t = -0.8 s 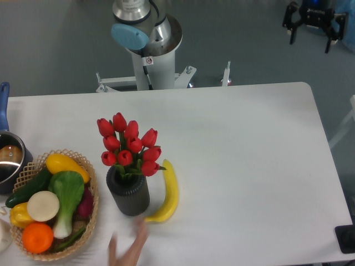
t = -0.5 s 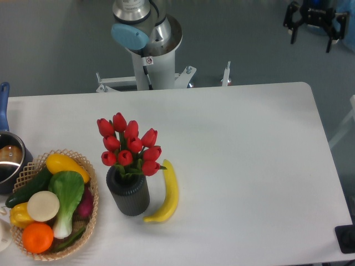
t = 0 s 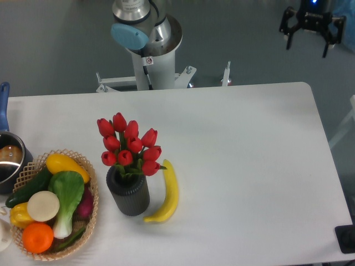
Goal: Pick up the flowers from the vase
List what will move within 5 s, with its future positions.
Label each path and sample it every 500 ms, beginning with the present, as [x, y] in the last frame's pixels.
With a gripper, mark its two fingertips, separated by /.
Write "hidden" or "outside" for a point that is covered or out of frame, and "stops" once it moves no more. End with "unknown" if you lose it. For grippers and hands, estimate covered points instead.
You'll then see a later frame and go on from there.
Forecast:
gripper: [324, 56]/[289, 50] [296, 79]/[262, 72] [261, 102]/[227, 90] [223, 129]/[193, 112] [191, 151]/[165, 130] [168, 158]/[145, 135] [152, 162]/[131, 137] [147, 167]/[126, 141] [143, 171]/[123, 145] [139, 174]/[120, 147] [135, 175]/[116, 148]

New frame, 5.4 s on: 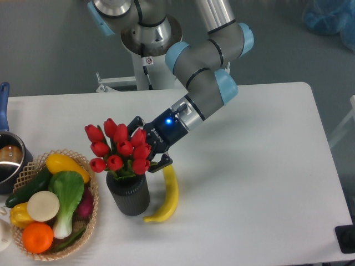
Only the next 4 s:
red tulip bouquet: [121, 154] [118, 154] [115, 155] [116, 152] [126, 144] [134, 134] [134, 124] [130, 111] [175, 102]
gripper: [130, 174]/[117, 154] [125, 170]/[118, 159] [125, 169]/[118, 158] [125, 166]/[119, 157] [137, 157]/[130, 149] [145, 153]/[138, 145] [144, 145]/[136, 136] [137, 130]/[130, 121] [170, 120]/[162, 113]

